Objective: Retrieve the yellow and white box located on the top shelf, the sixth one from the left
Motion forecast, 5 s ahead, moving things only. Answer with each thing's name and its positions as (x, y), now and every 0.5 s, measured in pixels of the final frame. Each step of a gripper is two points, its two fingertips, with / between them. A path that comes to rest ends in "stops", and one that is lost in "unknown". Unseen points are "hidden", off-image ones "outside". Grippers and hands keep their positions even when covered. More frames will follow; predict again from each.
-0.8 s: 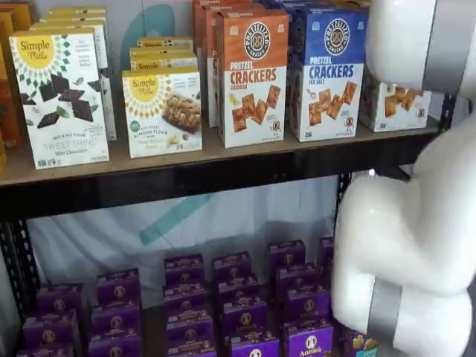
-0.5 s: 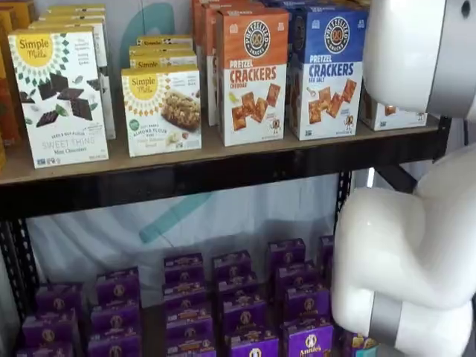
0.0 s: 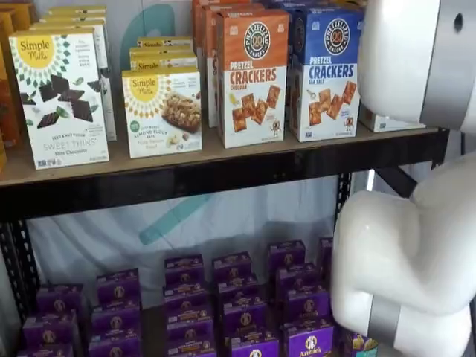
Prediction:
robot gripper: (380, 83)/(457, 83) (370, 75)/(448, 75) (368, 71)/(445, 71) (371, 65)/(446, 65) (376, 57)/(448, 57) (380, 53)/(450, 53) (382, 50)/(450, 50) (383, 47)/(449, 47) (383, 46)/(448, 46) stops

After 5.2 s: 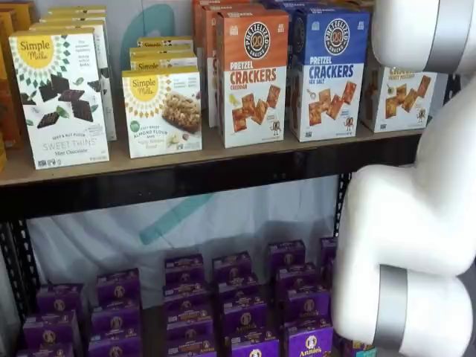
yellow and white pretzel crackers box: (402, 68) (402, 68) (403, 68) (404, 68) (404, 68) (405, 68) (407, 66) (411, 67) (416, 72) (419, 82) (420, 93)
robot gripper: (381, 45)/(445, 45) (381, 45)/(445, 45) (383, 45)/(444, 45) (385, 45)/(443, 45) (386, 45)/(443, 45) (386, 45)/(443, 45) (388, 42)/(445, 42) (391, 43)/(449, 43) (395, 47)/(455, 47) (398, 56)/(460, 56) (398, 66)/(463, 66)

